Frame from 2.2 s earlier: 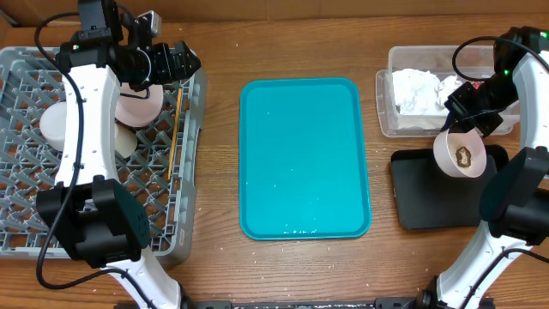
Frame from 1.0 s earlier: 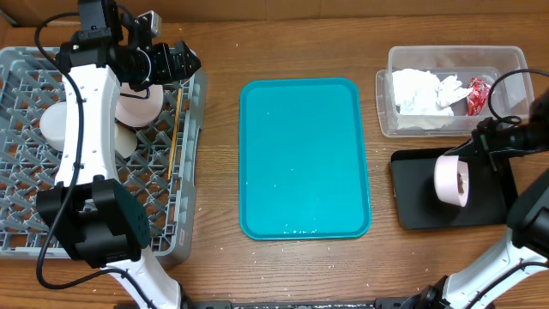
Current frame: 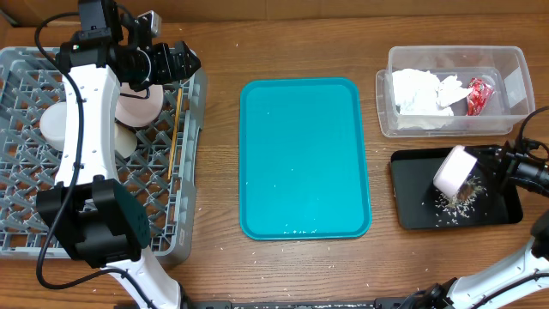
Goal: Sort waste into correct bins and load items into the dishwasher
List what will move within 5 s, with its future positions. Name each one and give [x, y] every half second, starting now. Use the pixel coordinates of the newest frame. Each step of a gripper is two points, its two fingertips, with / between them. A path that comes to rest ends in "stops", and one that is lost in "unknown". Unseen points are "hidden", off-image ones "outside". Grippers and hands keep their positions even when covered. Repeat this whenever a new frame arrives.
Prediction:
small pink bowl: [455, 170] [455, 164] [460, 153] [463, 155] [458, 155] [447, 146] [388, 106] [324, 117] [301, 129] stops
brown food scrap: [464, 191] [473, 197] [474, 197] [474, 197] [474, 197] [474, 197] [474, 197] [474, 197] [474, 197] hidden hidden
white rice: [458, 198] [457, 193] [457, 189] stops
robot's left gripper: [165, 75]/[199, 64] [165, 75]/[199, 64] [165, 75]/[199, 64] [165, 75]/[199, 64] [165, 75]/[199, 64] [165, 75]/[199, 64] [165, 75]/[199, 64] [165, 75]/[199, 64] [165, 75]/[199, 64] [207, 73]/[234, 61] [317, 97]/[353, 112]
robot's right gripper: [464, 149]/[464, 149] [467, 145]/[466, 145] [475, 134]/[475, 134] [478, 135]/[478, 135] [471, 138]/[471, 138] [460, 131]/[460, 132] [387, 81]/[387, 81] [291, 114]/[291, 114] [270, 131]/[292, 130] [355, 24]/[398, 41] [482, 2]/[520, 36]

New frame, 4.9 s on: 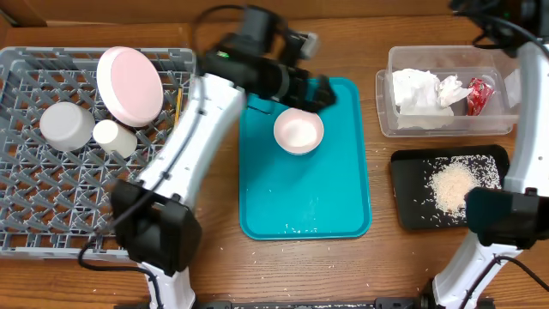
small pink bowl: [298, 130] [298, 130] [282, 130] [282, 130] [286, 130] [286, 130] [246, 89] [181, 103] [111, 131] [54, 154] [51, 162]
robot's left gripper: [305, 92]/[340, 102] [331, 109]/[352, 123] [321, 146]/[328, 150] [322, 109]/[339, 119] [298, 131]/[312, 137] [307, 141]/[307, 141] [281, 88]/[282, 88] [129, 95]/[129, 95] [77, 136]/[77, 136] [55, 143]/[55, 143] [61, 145]/[61, 145]
robot's right gripper: [468, 1]/[507, 33] [495, 3]/[531, 38] stops

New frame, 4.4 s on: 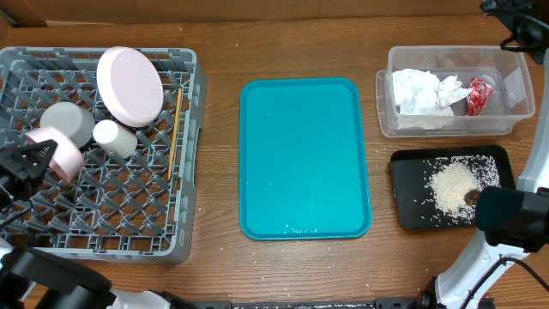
small pink bowl: [55, 153] [51, 160] [48, 168] [45, 175] [48, 181] [52, 187] [55, 191] hidden hidden hidden hidden
robot's left gripper: [55, 143]/[55, 143] [59, 144]/[59, 144] [54, 157]/[53, 155] [38, 195]/[32, 176] [18, 169]/[18, 169] [30, 172]/[30, 172] [49, 197]/[49, 197] [65, 173]/[65, 173] [143, 222]/[172, 184] [140, 213]/[169, 176] [164, 139]/[206, 143]

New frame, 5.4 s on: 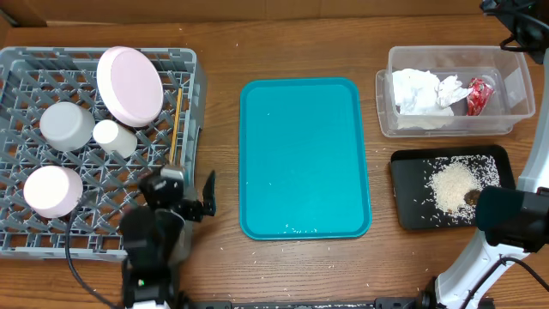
robot's left gripper: [171, 165]/[213, 173] [172, 182]/[216, 189] [164, 179]/[210, 184] stops
robot's right gripper: [495, 3]/[531, 38] [495, 3]/[531, 38] [495, 3]/[531, 38] [495, 3]/[531, 38] [493, 6]/[530, 41] outside [478, 23]/[529, 46] [424, 113]/[471, 116] [409, 159]/[459, 152] [401, 170]/[448, 162] [392, 177]/[438, 170]

